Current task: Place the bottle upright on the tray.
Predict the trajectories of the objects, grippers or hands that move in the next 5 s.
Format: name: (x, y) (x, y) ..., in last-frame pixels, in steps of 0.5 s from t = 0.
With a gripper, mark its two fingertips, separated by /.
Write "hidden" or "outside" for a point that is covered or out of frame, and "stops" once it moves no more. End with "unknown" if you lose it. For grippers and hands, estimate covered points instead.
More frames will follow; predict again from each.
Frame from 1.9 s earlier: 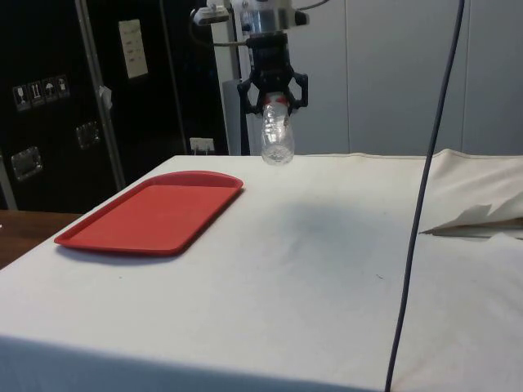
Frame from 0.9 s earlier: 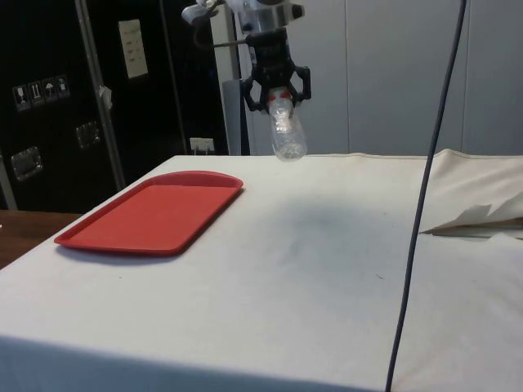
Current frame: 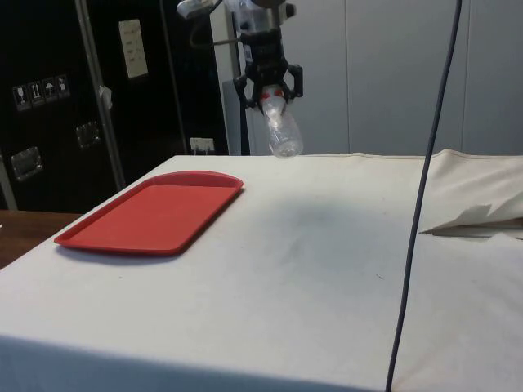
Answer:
clear plastic bottle with red label: (279, 122) (279, 120) (277, 119) (275, 119) (262, 120) (245, 120) (227, 121) (210, 126) (189, 136) (176, 143) (176, 143)
black two-finger gripper: (261, 111)/(289, 105) (260, 110)/(287, 104) (258, 111)/(284, 104) (256, 113)/(280, 104) (244, 114)/(268, 105) (226, 114)/(249, 105) (207, 115)/(230, 106) (189, 120)/(213, 111) (169, 128)/(193, 120) (157, 133)/(182, 125) (156, 132)/(182, 124)

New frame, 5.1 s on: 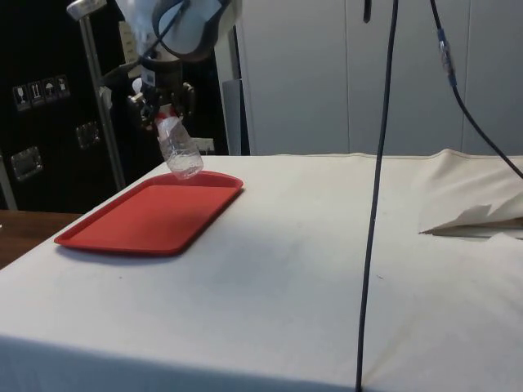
clear plastic bottle with red label: (176, 143) (177, 142) (178, 141) (171, 142) (165, 141) (162, 140) (160, 140) (157, 139) stops
black two-finger gripper: (156, 132)/(181, 124) (158, 130)/(183, 122) (158, 129)/(184, 122) (152, 128)/(178, 120) (146, 125)/(173, 117) (143, 122)/(170, 114) (140, 121)/(168, 113) (138, 120)/(166, 112) stops

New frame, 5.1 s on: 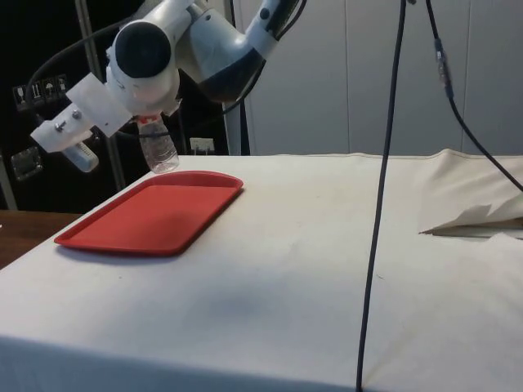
clear plastic bottle with red label: (155, 136) (155, 136) (157, 139) (159, 144) (161, 152) (162, 158) (164, 166) (165, 172) (165, 178) stops
black two-finger gripper: (135, 118)/(165, 111) (136, 118)/(166, 112) (137, 120)/(168, 115) (140, 125)/(171, 120) (143, 133)/(174, 129) (145, 138)/(176, 134) (147, 146)/(178, 143) (147, 152)/(178, 149) (148, 158)/(179, 155) stops

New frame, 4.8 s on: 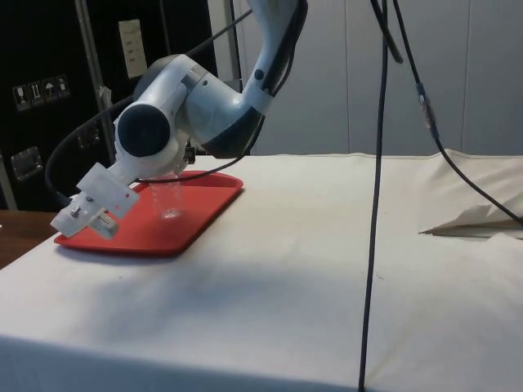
black two-finger gripper: (147, 162)/(178, 158) (147, 162)/(179, 158) (145, 162)/(181, 158) (138, 163)/(190, 158) (130, 167)/(183, 163) (129, 166)/(183, 162) (134, 162)/(187, 159) (138, 158)/(192, 155) (147, 151)/(201, 148) (159, 140)/(213, 138) (169, 131)/(222, 130)

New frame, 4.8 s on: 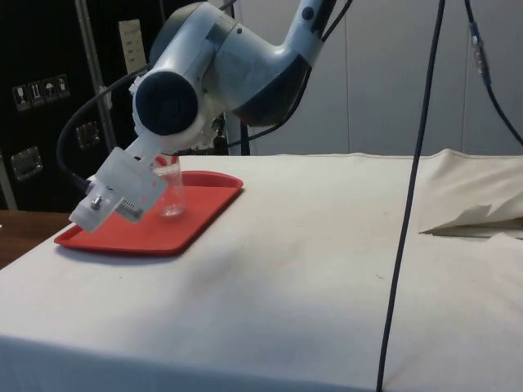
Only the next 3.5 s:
black two-finger gripper: (167, 134)/(220, 132) (173, 127)/(226, 126) (172, 118)/(226, 117) (176, 118)/(229, 117) (177, 120)/(230, 119) stops

